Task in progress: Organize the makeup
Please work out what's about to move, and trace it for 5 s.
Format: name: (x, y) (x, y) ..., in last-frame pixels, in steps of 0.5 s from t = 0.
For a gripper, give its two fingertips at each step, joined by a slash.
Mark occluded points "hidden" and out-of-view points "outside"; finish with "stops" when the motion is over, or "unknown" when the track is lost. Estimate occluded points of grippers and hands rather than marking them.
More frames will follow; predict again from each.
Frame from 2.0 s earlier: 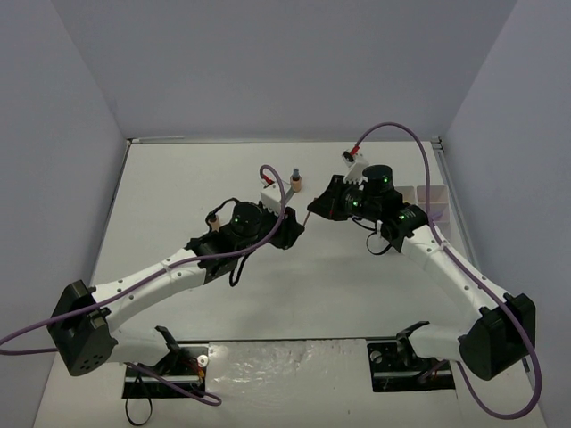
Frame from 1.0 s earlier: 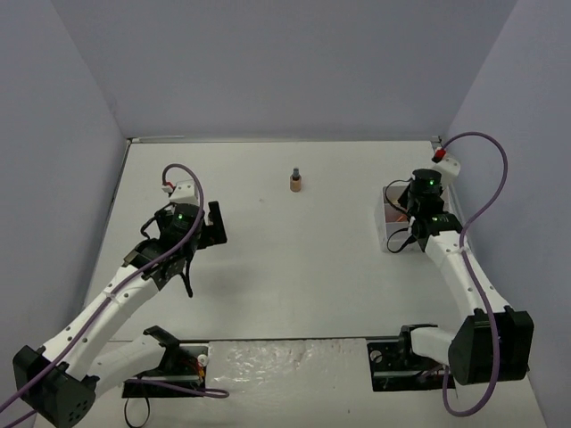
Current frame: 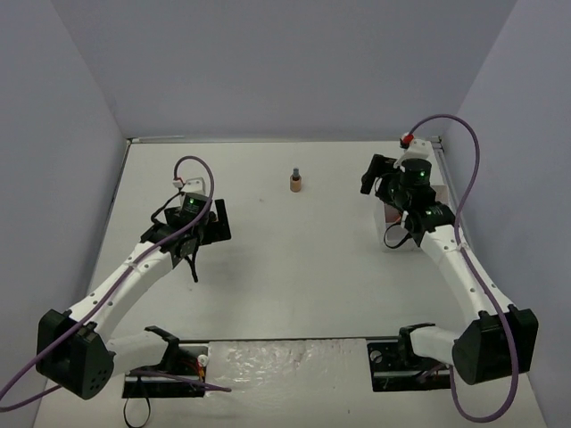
round foundation bottle with grey cap: (295, 181) (295, 181) (295, 181) (295, 181) (297, 183) (303, 184) (343, 182) (407, 217) (407, 227) (407, 232) hidden
robot's left gripper: (191, 235)/(223, 229) (175, 231)/(209, 224) (169, 240)/(204, 234) (168, 241)/(203, 235) (167, 241)/(202, 235) (169, 238)/(204, 233) (166, 230)/(201, 227) stops
robot's right gripper: (364, 178)/(392, 182) (297, 179)/(318, 169) (289, 182)/(304, 173) (288, 181)/(299, 174) (290, 178)/(296, 175) (299, 185)/(304, 182) (357, 179)/(365, 178) (408, 208)/(416, 211) (412, 218)/(419, 221) (412, 224)/(419, 228) (409, 226)/(416, 230)

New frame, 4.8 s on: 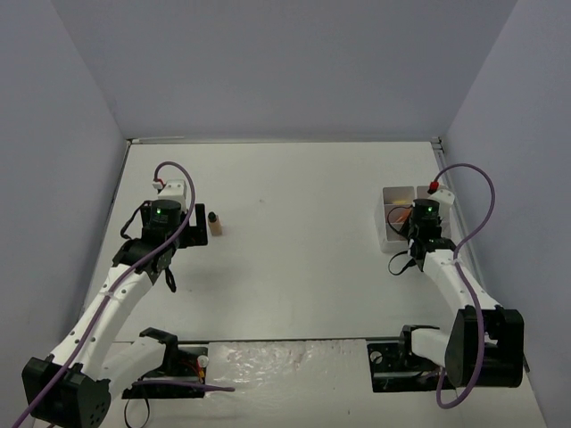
square foundation bottle with black cap: (214, 224) (214, 224) (214, 224) (214, 224) (215, 224) (217, 224) (310, 233) (308, 242) stops
robot's left gripper: (166, 230)/(201, 229) (166, 230)/(201, 228) (166, 230)/(201, 228) (182, 228)/(214, 226) (205, 222)/(226, 218) (216, 224)/(225, 222) (305, 232)/(313, 235) (300, 239)/(318, 248) (266, 195)/(297, 204) (158, 216)/(192, 211) (147, 240)/(181, 234)
robot's right gripper: (411, 225)/(418, 228) (407, 227)/(417, 231) (403, 226)/(419, 233) (399, 184)/(431, 195) (387, 198)/(419, 205) (385, 201)/(417, 208) (380, 205)/(413, 209) (374, 212)/(406, 212) (358, 211)/(389, 204) (303, 232)/(327, 216) (300, 237)/(316, 226)

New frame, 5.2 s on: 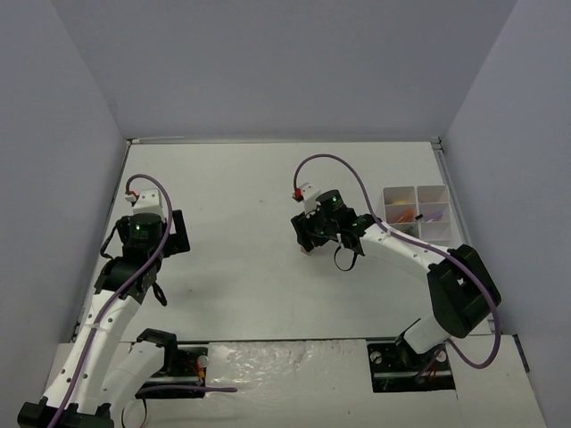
square foundation bottle with black cap: (308, 243) (307, 243) (329, 230) (359, 230) (389, 230) (402, 230) (399, 229) (396, 231) stops
robot's left gripper: (145, 240)/(179, 234) (145, 238)/(179, 233) (145, 239)/(180, 233) (146, 238)/(181, 233) (148, 238)/(182, 233) (147, 237)/(182, 232) (145, 236)/(181, 232) (144, 236)/(179, 232) (141, 236)/(177, 231) (141, 236)/(177, 231) (132, 219)/(171, 214)
robot's right gripper: (299, 241)/(313, 230) (304, 240)/(310, 235) (324, 227)/(332, 223) (367, 222)/(376, 221) (399, 222)/(409, 222) (403, 214)/(412, 213) (397, 219)/(406, 219) (392, 223)/(401, 222) (391, 228)/(400, 227) (387, 218)/(415, 217) (430, 187)/(479, 191)

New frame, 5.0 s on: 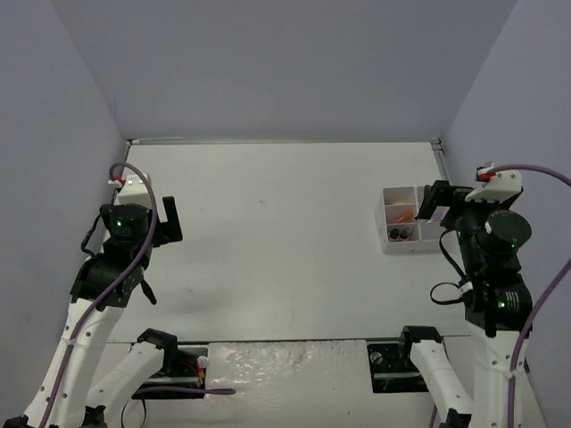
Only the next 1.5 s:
robot's left gripper: (134, 222)/(172, 218) (114, 208)/(157, 202) (126, 202)/(168, 199) (127, 205)/(168, 201)
robot's right gripper: (427, 185)/(475, 187) (456, 227)/(510, 238) (467, 240)/(522, 255) (460, 237)/(515, 249)

